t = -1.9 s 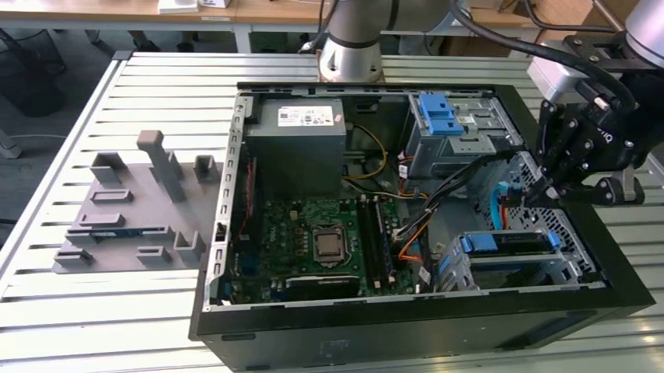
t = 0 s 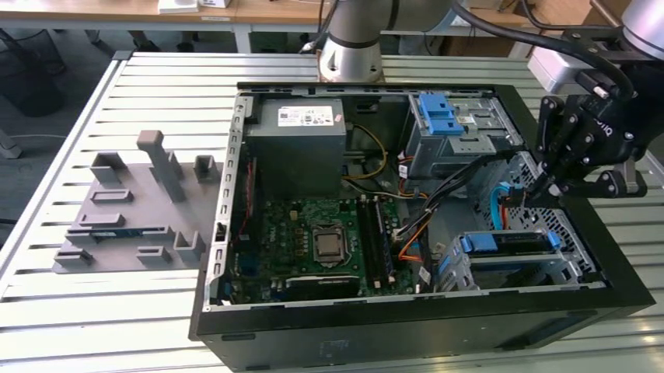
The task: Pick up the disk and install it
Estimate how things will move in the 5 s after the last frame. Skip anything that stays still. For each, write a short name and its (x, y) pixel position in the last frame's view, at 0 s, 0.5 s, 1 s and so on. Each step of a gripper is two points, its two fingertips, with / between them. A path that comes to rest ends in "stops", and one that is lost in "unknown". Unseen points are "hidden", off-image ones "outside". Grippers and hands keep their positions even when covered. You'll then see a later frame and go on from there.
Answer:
black robot gripper: (524, 193)/(528, 202) (522, 192)/(526, 203) (521, 192)/(525, 204) (519, 194)/(523, 204) (517, 196)/(521, 205) (516, 199)/(520, 207) (516, 202)/(519, 209) (515, 204)/(518, 212) (515, 207)/(518, 214) (516, 212)/(519, 220) (517, 217)/(520, 225)

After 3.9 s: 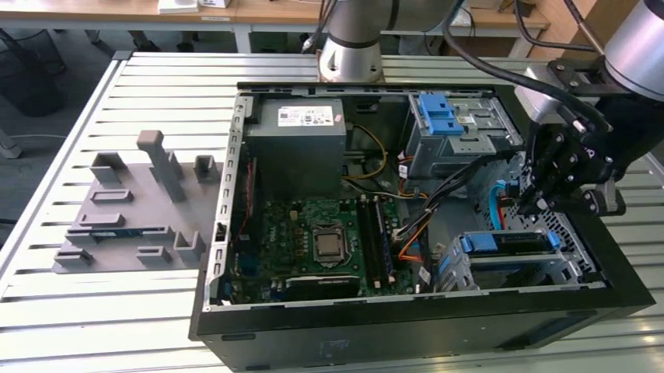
black robot gripper: (515, 206)/(518, 213) (516, 211)/(519, 219) (517, 216)/(520, 224) (518, 221)/(521, 229) (517, 223)/(520, 231) stops

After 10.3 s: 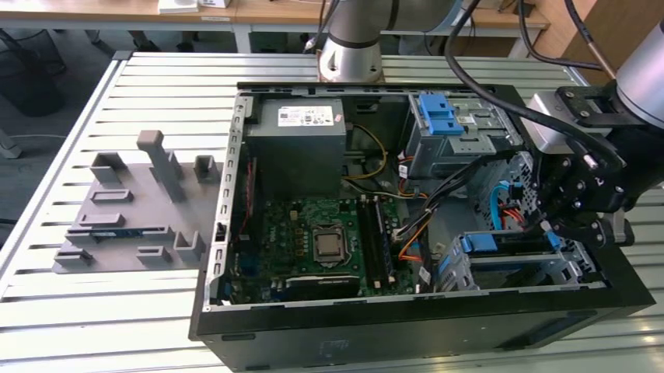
black robot gripper: (521, 223)/(524, 231) (516, 222)/(519, 232) (510, 222)/(514, 233) (504, 223)/(509, 233) (504, 217)/(508, 229) (506, 210)/(511, 222) (507, 205)/(511, 217) (507, 200)/(511, 211) (506, 195)/(510, 206) (506, 189)/(511, 200) (505, 184)/(509, 195)

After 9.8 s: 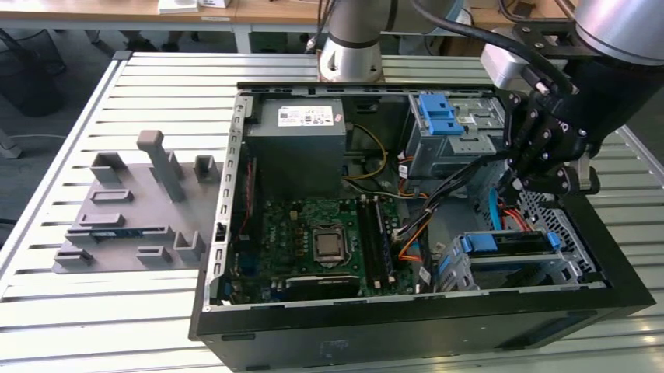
black robot gripper: (495, 185)/(498, 196) (498, 193)/(502, 203) (500, 200)/(504, 209) (500, 202)/(504, 211) (498, 204)/(503, 212) (497, 206)/(501, 214) (495, 208)/(499, 217) (493, 210)/(498, 220) (494, 213)/(498, 223) (495, 217)/(499, 226) (496, 220)/(501, 230)

